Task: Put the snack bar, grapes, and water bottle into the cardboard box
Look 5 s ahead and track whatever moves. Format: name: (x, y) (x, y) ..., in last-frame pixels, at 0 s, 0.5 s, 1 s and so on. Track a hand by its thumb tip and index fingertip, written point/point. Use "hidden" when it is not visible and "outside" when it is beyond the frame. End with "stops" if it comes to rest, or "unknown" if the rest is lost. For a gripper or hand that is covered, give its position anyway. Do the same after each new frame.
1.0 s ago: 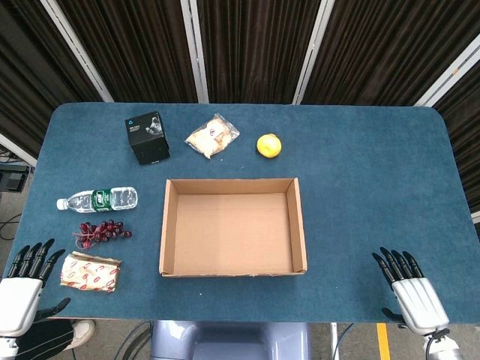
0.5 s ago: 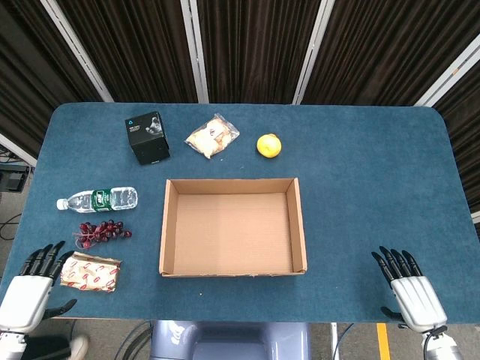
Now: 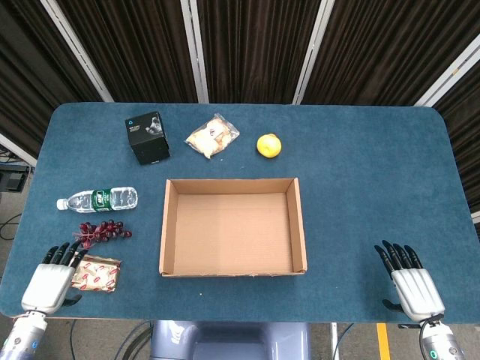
white and gold wrapped snack bar: (91, 272) (92, 270) (96, 263) (148, 240) (201, 239) (211, 240) stops
bunch of red grapes: (103, 232) (103, 232) (103, 232) (103, 232) (103, 232) (103, 232) (103, 232) (103, 232) (100, 237) (101, 233) (149, 221)
left robot hand: (81, 296)/(87, 250) (89, 290)/(95, 251) (95, 279)/(95, 247) (143, 255)/(146, 222) (200, 259)/(220, 215) (166, 255)/(181, 203) (98, 250)/(106, 203) (96, 252)/(102, 212) (100, 249)/(107, 221) (102, 242)/(104, 220) (147, 229)/(150, 205)
right robot hand: (383, 301)/(375, 245) (383, 296)/(377, 242) (383, 295)/(377, 241) (385, 292)/(381, 238) (395, 291)/(393, 235) (394, 291)/(392, 237) (390, 291)/(387, 237) (388, 290)/(384, 237) (390, 290)/(386, 238) (392, 291)/(390, 237) (394, 291)/(393, 236)

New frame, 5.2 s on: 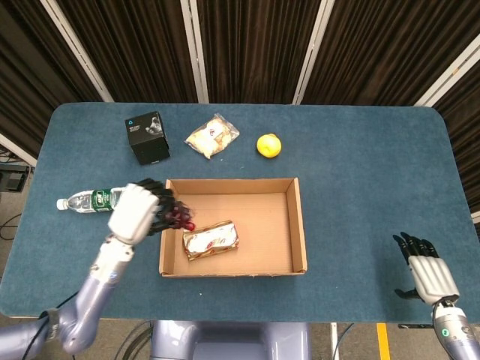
bunch of red grapes: (173, 215) (208, 255) (229, 259) stops
clear water bottle with green label: (99, 200) (99, 200) (99, 200) (99, 200) (99, 200) (100, 201) (101, 194) (109, 184) (175, 200) (223, 227) (228, 208)
left robot hand: (169, 223)/(173, 198) (190, 250)/(209, 198) (145, 244)/(152, 189) (80, 224)/(69, 171) (90, 218)/(80, 171) (105, 217)/(101, 179) (109, 207)/(104, 180) (118, 198)/(112, 167) (179, 216)/(181, 181) (218, 241)/(234, 208) (206, 248)/(225, 199)
right robot hand: (395, 290)/(394, 236) (402, 290)/(401, 235) (395, 292)/(392, 237) (389, 293)/(384, 239) (386, 295)/(380, 240) (385, 295)/(378, 242) (384, 298)/(377, 245) (383, 299)/(375, 245) (391, 297)/(386, 242) (401, 295)/(399, 239) (398, 292)/(396, 236)

